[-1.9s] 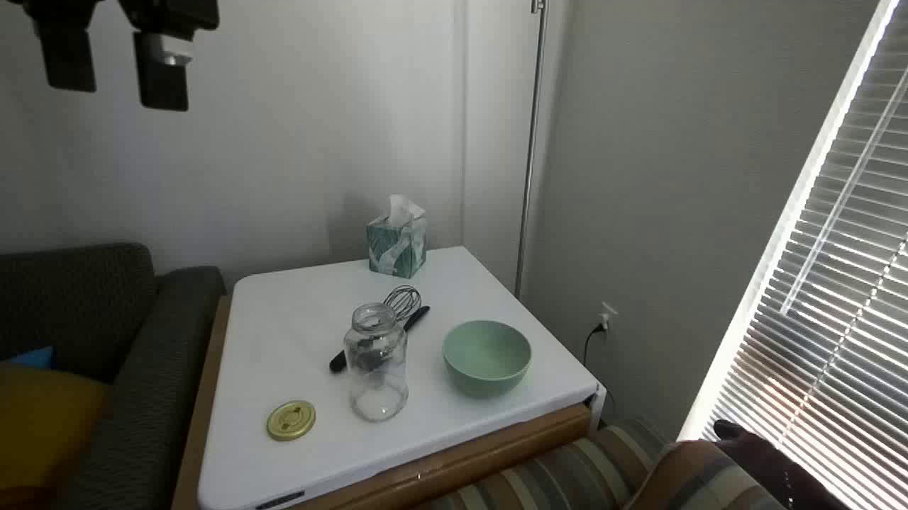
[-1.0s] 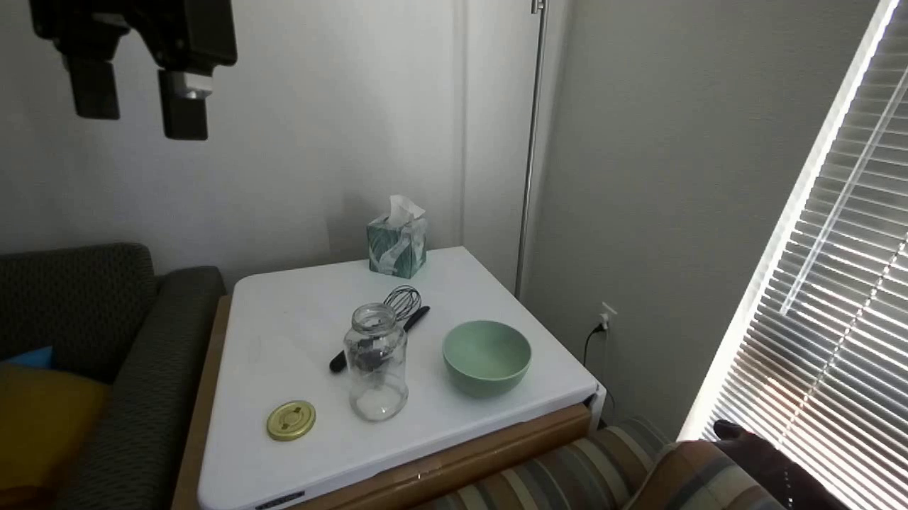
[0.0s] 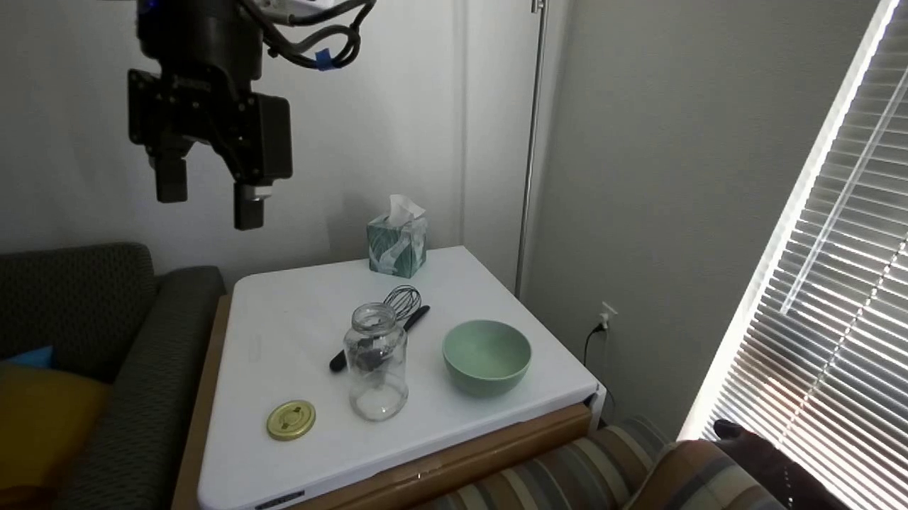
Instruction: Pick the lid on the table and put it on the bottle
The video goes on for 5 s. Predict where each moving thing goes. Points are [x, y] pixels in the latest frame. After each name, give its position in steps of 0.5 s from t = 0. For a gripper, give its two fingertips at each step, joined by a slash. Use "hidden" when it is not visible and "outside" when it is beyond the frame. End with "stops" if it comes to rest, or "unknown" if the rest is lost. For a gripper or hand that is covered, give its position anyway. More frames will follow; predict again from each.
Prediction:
gripper: [253, 225]/[181, 203] [258, 267]/[200, 238] [284, 305]/[238, 277] [302, 300]/[257, 275] [289, 324]/[252, 300] [277, 360]/[245, 328] [277, 400]/[246, 366] [270, 428]/[238, 400] [292, 441]/[261, 415] [305, 434]/[277, 404] [306, 433]/[279, 398]

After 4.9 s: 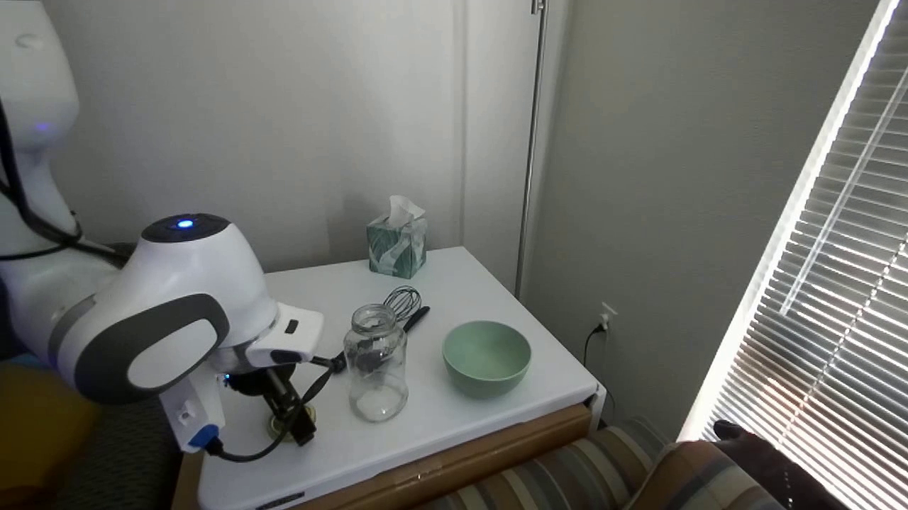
gold jar lid: [291, 419] [290, 419] [278, 413] [261, 401] [237, 358] [282, 293] [336, 270] [364, 278] [364, 297] [368, 309] [370, 313]
gripper: [306, 433]/[279, 398] [305, 433]/[275, 401] [303, 429]/[278, 407] [276, 413]/[247, 395] [258, 362]/[221, 355] [303, 286]/[263, 288] [361, 261]/[321, 263] [400, 280]/[361, 273] [389, 298]/[351, 287] [388, 319]/[351, 307] [391, 319]/[354, 308]

